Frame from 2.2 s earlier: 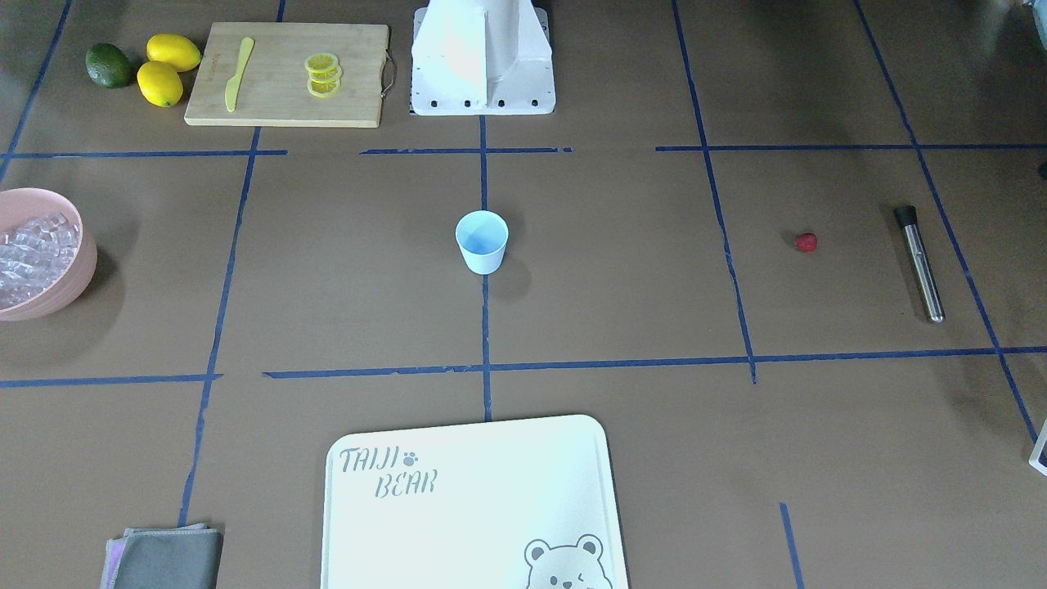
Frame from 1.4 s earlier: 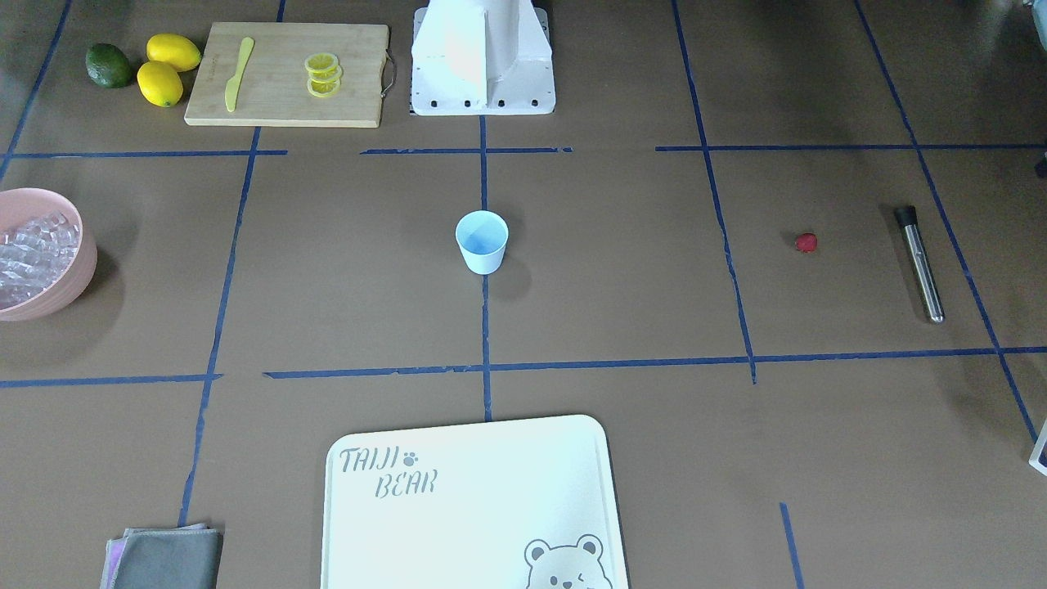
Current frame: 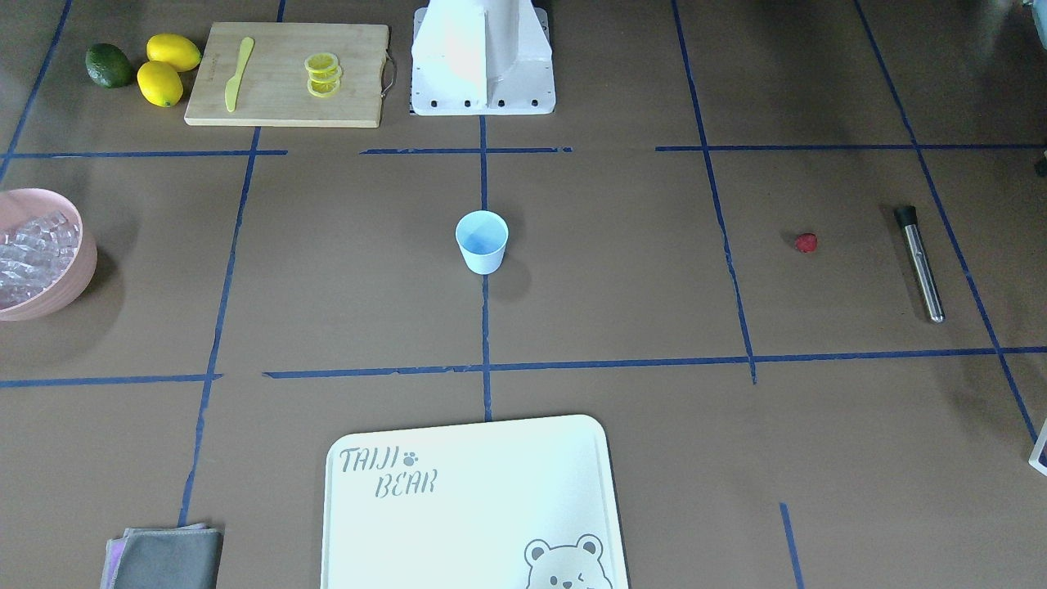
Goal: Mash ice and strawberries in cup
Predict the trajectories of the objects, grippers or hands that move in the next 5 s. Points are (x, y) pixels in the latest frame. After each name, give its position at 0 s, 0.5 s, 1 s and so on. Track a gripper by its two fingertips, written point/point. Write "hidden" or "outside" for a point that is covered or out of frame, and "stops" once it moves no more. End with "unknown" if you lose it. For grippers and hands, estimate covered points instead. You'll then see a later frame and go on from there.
clear ice cube: (47, 242) (47, 242) (47, 242) (47, 242) (48, 241) (50, 235) (52, 228) (116, 207) (220, 175) (360, 188) (466, 209)
robot's right gripper: outside (24, 228)/outside (52, 232)/(4, 223) (55, 239)/(7, 229) (54, 242)/(9, 232) (54, 242)/(18, 233) (50, 239)/(35, 236) (82, 202)/(66, 202) (237, 174)/(222, 177) (418, 176)/(401, 176) (488, 216)/(472, 213)

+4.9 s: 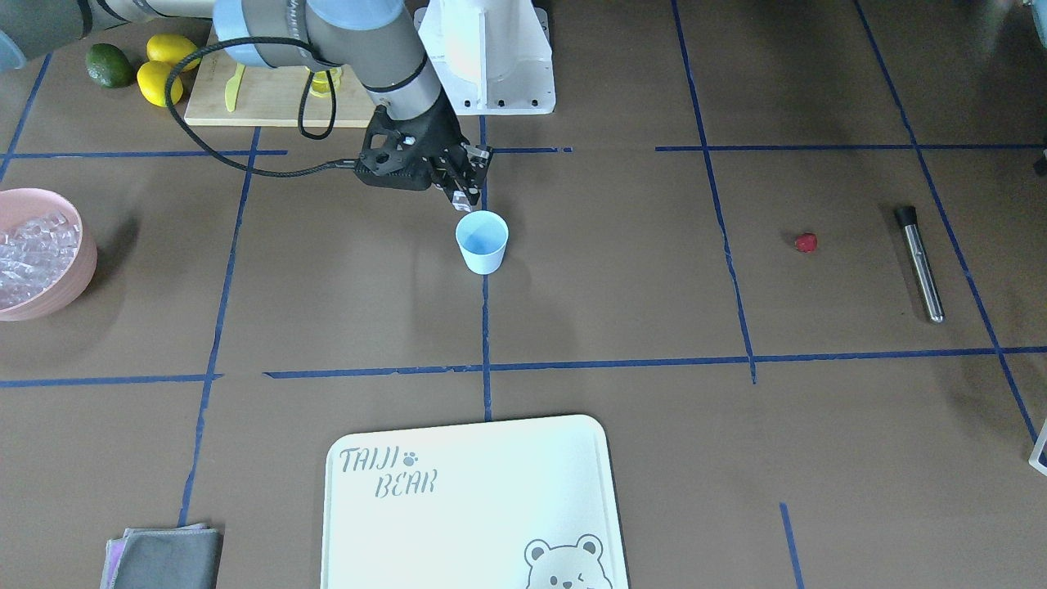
clear ice cube: (463, 200) (474, 232) (481, 254) stops
robot's right gripper: (478, 204)/(461, 202) (499, 228)/(483, 225) (513, 227)/(468, 219) (427, 217)/(373, 211) (214, 221)/(154, 224) (80, 224)/(14, 228) (37, 245)/outside (35, 252)/outside (48, 250)/outside (50, 251)/outside (37, 253)/(13, 252)

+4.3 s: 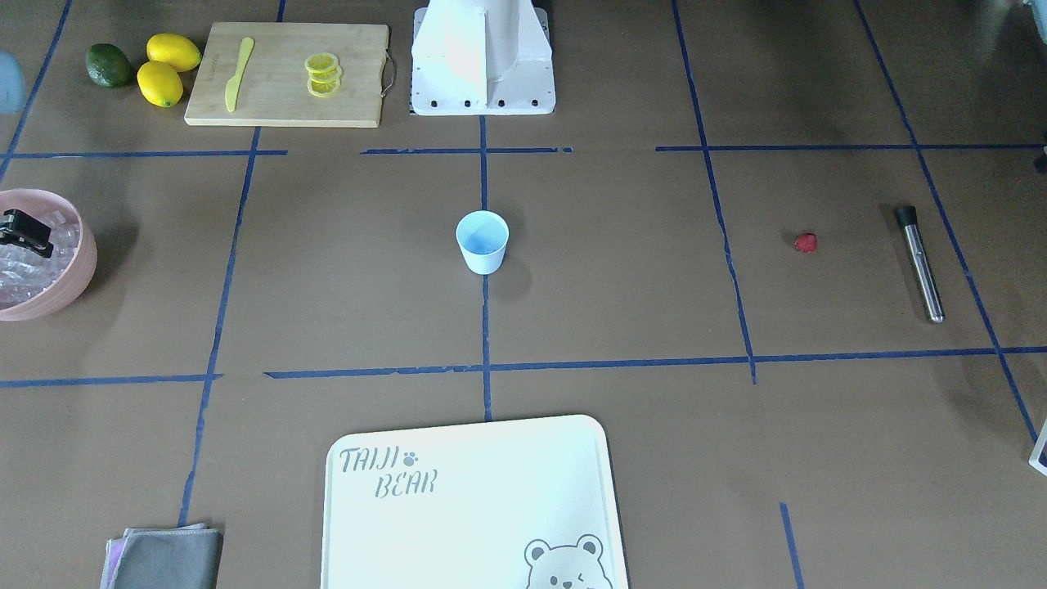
clear ice cube: (31, 254) (31, 249) (31, 244) (64, 230) (176, 216) (365, 219) (473, 228) (482, 245) stops
robot's right gripper: (51, 250)/outside (44, 252)/(3, 251) (35, 249)/(17, 249) (54, 228)/(35, 229) (205, 211)/(188, 212) (414, 212)/(398, 210) (502, 229)/(486, 225) (517, 230)/(483, 223) (504, 225)/(458, 214) (345, 219)/(287, 212) (165, 226)/(98, 227)

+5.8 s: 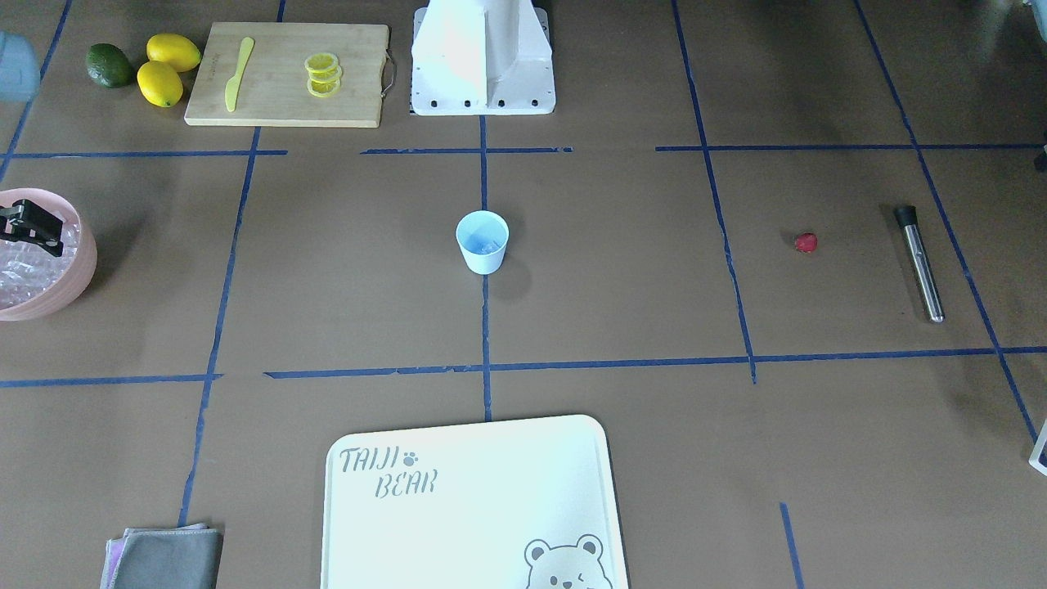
clear ice cube: (21, 272) (21, 272) (21, 272) (21, 272) (21, 272) (21, 272) (21, 272) (75, 257) (164, 234) (251, 213) (328, 216)
robot's right gripper: (61, 250)/outside (57, 251)/outside (52, 259)/outside (50, 267)/outside (43, 271)/(0, 273) (42, 270)/outside (41, 269)/(1, 270) (33, 268)/(14, 268) (52, 251)/(32, 252) (280, 212)/(263, 211) (460, 208)/(444, 205)

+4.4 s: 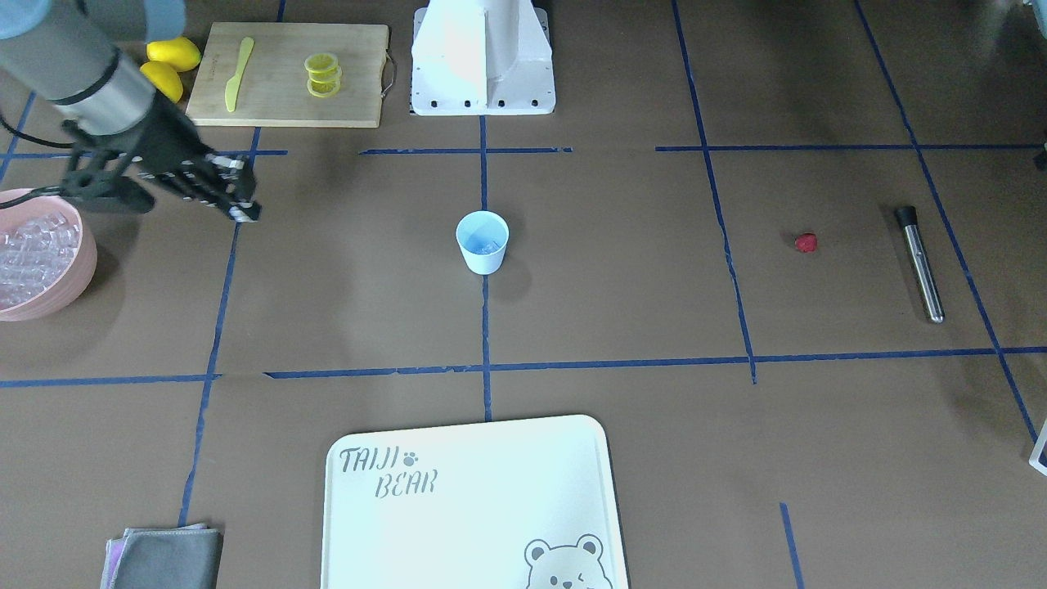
clear ice cube: (242, 213) (320, 215) (397, 218) (475, 221) (479, 240) stops
robot's left gripper: outside/(1036, 167) outside/(1036, 167) outside/(1036, 167) outside/(1032, 167) outside/(1022, 171) (992, 200)/(937, 186) (893, 226)/(840, 218) (848, 244)/(797, 237) (838, 247)/(788, 243) stops
robot's right gripper: (251, 217)/(234, 216) (448, 206)/(432, 203) (494, 219)/(478, 216) (493, 225)/(477, 221) (502, 224)/(458, 213) (385, 209)/(331, 196) (212, 190)/(155, 183) (80, 177)/(17, 178) (49, 175)/outside stops

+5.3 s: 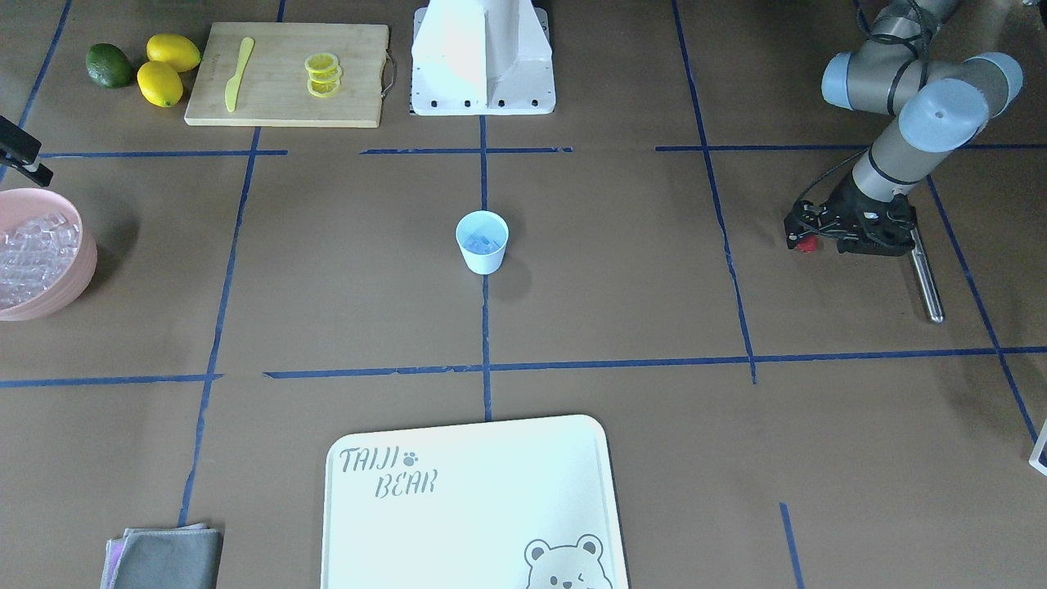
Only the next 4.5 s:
red strawberry: (805, 242) (804, 244) (757, 241) (618, 226) (529, 222) (483, 225) (486, 236) (489, 246) stops
robot's left gripper: (833, 249)/(787, 246) (821, 250)/(790, 247) (779, 256)/(762, 255) (627, 240)/(610, 238) (499, 222)/(480, 222) (487, 231)/(467, 231) (501, 228)/(457, 228) (566, 236)/(517, 234) (747, 258)/(698, 250) (911, 260)/(861, 251)
robot's right gripper: (49, 180)/outside (48, 182)/outside (48, 182)/outside (46, 180)/outside (39, 178)/outside (38, 178)/outside (38, 178)/outside (32, 180)/outside (5, 180)/outside outside

